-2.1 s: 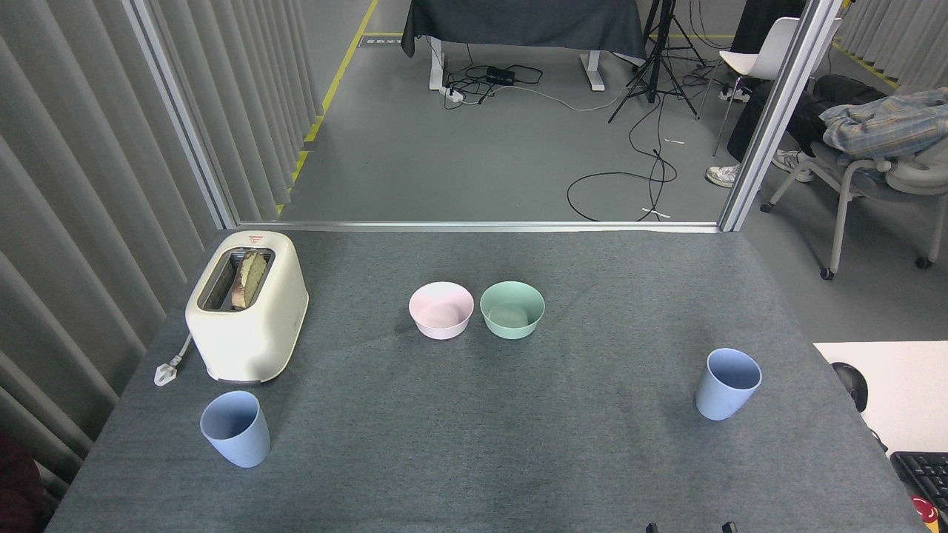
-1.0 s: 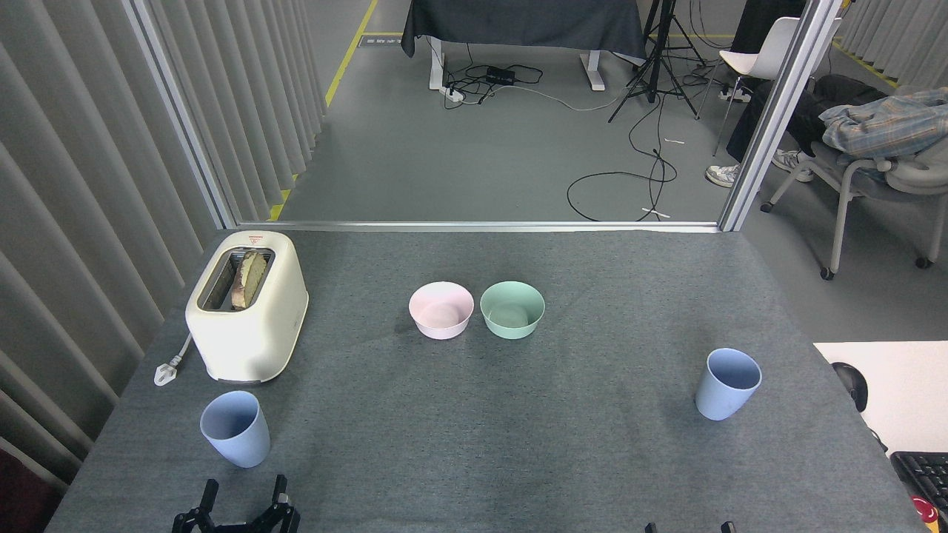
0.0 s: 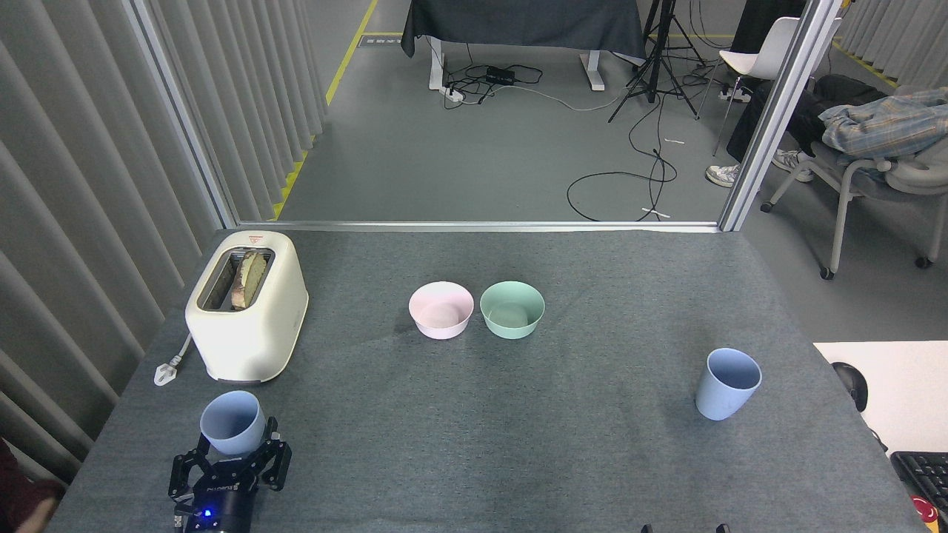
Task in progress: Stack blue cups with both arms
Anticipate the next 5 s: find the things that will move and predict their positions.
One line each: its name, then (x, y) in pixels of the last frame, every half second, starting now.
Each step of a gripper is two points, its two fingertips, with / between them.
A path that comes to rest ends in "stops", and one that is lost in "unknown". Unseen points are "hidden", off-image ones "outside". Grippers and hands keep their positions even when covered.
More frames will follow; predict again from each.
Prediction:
blue plastic cup: (235, 426) (254, 421) (408, 453) (492, 488) (482, 485) (469, 478) (459, 474) (467, 475) stops
robot's left gripper: (206, 424)/(266, 415) (237, 402)/(262, 399) (397, 423)/(421, 434) (473, 451)/(524, 490) (468, 456)/(519, 495) (437, 454)/(488, 490) (422, 473)/(473, 508) (385, 470)/(438, 501) (203, 436)/(264, 433) (186, 428)/(247, 423) (187, 455)/(248, 451)
robot's right gripper: (722, 521)/(652, 522) (719, 517)/(649, 517) (717, 507)/(647, 507) (720, 508)/(650, 508) (721, 509)/(651, 508) (722, 509)/(652, 508) (722, 509)/(652, 508) (722, 509)/(651, 507) (721, 507)/(651, 506) (793, 502)/(723, 489) (794, 433)/(730, 422)

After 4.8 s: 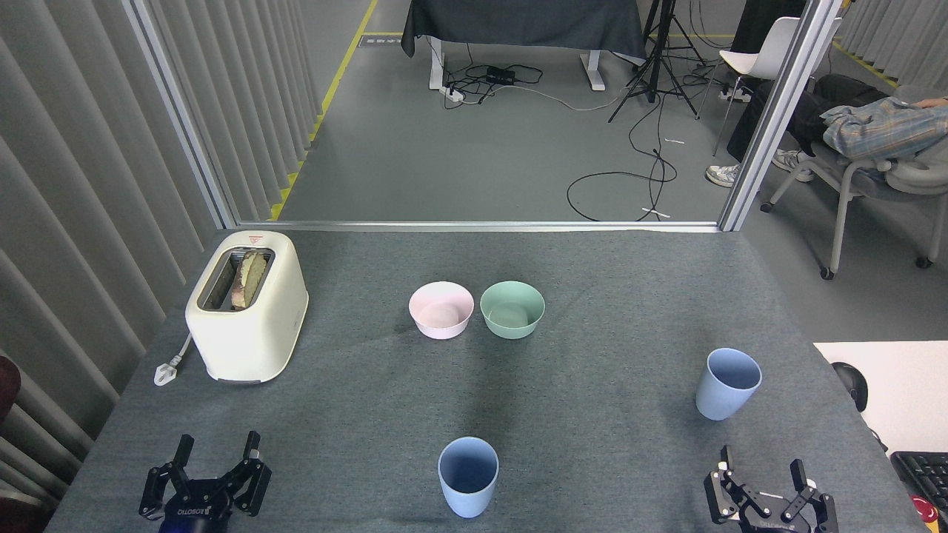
blue plastic cup: (727, 383) (727, 383) (727, 383) (724, 380) (699, 369) (604, 359) (494, 427) (487, 436) (474, 439) (469, 454) (468, 460)
robot's left gripper: (186, 433)/(247, 429) (185, 504)/(248, 501) outside/(231, 532) outside/(231, 531) outside/(232, 528) outside/(237, 529) outside/(236, 531) outside/(235, 527) stops
robot's right gripper: (798, 458)/(732, 446) (782, 416)/(721, 404) (770, 391)/(711, 380) (751, 374)/(698, 367) (724, 357)/(691, 355) (625, 337)/(590, 351) (508, 409)/(474, 430) (502, 417)/(467, 438) (487, 417)/(452, 439) (494, 419)/(436, 458) (587, 353)/(522, 370)

